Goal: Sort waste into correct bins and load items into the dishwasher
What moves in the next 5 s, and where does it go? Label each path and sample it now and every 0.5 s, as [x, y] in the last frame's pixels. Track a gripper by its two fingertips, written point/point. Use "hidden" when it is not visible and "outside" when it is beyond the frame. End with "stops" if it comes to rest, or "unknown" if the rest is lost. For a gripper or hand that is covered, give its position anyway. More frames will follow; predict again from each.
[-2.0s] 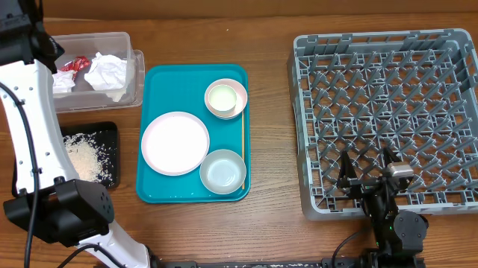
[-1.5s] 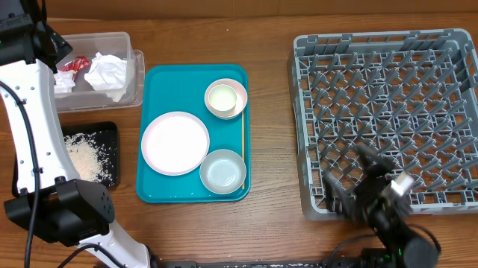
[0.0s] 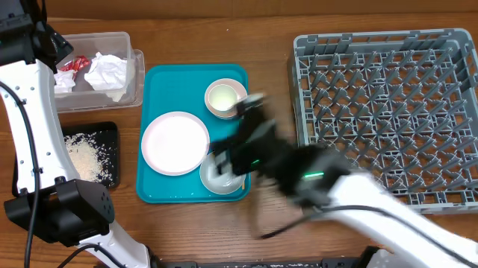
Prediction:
grey bowl: [223, 171] [223, 171] [223, 171] [223, 171] [224, 169] [229, 157] [318, 74] [364, 61] [393, 70] [398, 71] [401, 78]
robot's right gripper: [209, 151]/[249, 140] [188, 178]/[219, 165] [199, 189]/[228, 178] [202, 190]/[225, 181] [210, 186]/[217, 183] [209, 171]/[209, 171] [311, 55]/[312, 55] [403, 47]/[403, 47] [400, 57]/[399, 57] [403, 61]/[403, 61] [437, 83]/[442, 93]

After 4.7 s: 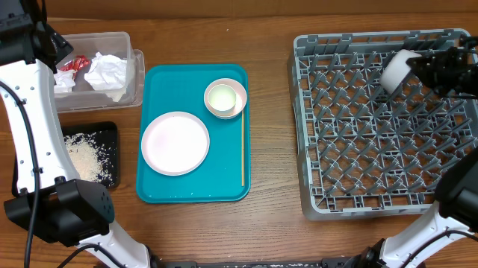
grey bowl: [400, 71] [402, 83] [405, 92] [405, 92] [405, 92] [406, 95] [408, 99] stops
robot's right gripper: [409, 65]/[410, 66] [450, 84]/[456, 94] [408, 70]/[409, 71] [417, 95]/[417, 95] [418, 86]/[418, 86] [404, 88]/[405, 88] [430, 87]/[430, 87] [429, 80]/[429, 80] [426, 83]/[426, 83] [425, 93]/[425, 93] [382, 54]/[388, 58]

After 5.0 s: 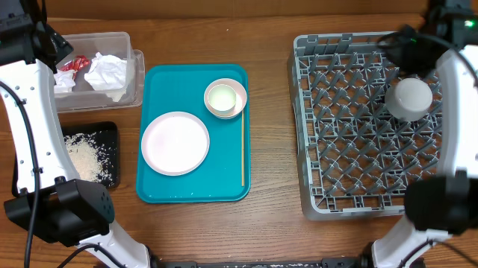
pink plate: [175, 143] [175, 143] [175, 143] [181, 135] [190, 125] [251, 86] [344, 43] [356, 58] [350, 67] [344, 72] [341, 73]
robot's right gripper: [382, 54]/[388, 58] [221, 96]/[258, 98] [186, 149]/[220, 153] [201, 157]/[215, 159] [211, 153]/[211, 153] [288, 73]/[288, 73] [401, 54]/[401, 54] [387, 74]/[387, 74] [382, 78]/[384, 78] [349, 53]/[389, 73] [257, 35]/[296, 43]

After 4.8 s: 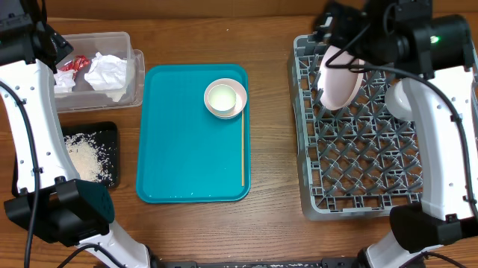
white cup: [223, 99] [223, 99] hidden hidden hidden hidden hidden hidden hidden [426, 69] [401, 108]
robot's right gripper: [306, 27]/[344, 43] [207, 73]/[240, 70] [200, 104]/[220, 98] [206, 103]/[218, 99] [208, 106]/[218, 103] [209, 107]/[219, 104] [213, 108]/[216, 107] [220, 86]/[220, 86] [327, 15]/[327, 15] [441, 79]/[441, 79] [392, 98]/[392, 98]

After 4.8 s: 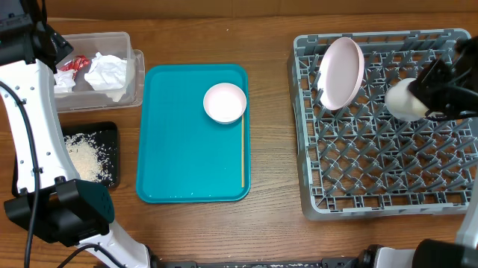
pink plate: [341, 73] [341, 73] [341, 73] [341, 73] [341, 73] [340, 77] [338, 80] [338, 80] [338, 80] [338, 81] [337, 83]
white cup: [411, 99] [387, 122] [381, 123] [376, 126] [372, 130] [383, 136] [391, 144] [391, 144] [391, 144] [393, 148] [395, 150]
robot's right gripper: [406, 89]/[407, 89] [399, 117]/[399, 117] [392, 120]/[392, 120] [386, 120]/[386, 120] [386, 124]/[386, 124] [404, 131]/[404, 131] [424, 146]/[425, 149] [407, 126]/[407, 126] [378, 136]/[378, 136] [400, 143]/[400, 143] [410, 137]/[410, 137]

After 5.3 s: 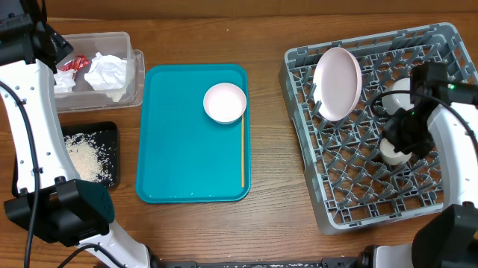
pink plate: [337, 83] [336, 91] [336, 98] [336, 98] [336, 98] [338, 87] [342, 78] stops
white cup: [395, 150] [400, 148] [406, 146] [406, 146] hidden [400, 145] hidden [394, 147] stops
robot's right gripper: [397, 148]/[397, 148] [401, 142]/[401, 142] [432, 137]/[432, 138] [361, 149]/[361, 149] [347, 187]/[347, 187] [322, 173]/[322, 173] [314, 170]/[314, 170] [308, 135]/[318, 141] [226, 96]/[259, 94] [205, 116]/[236, 102] [203, 124]/[226, 108]

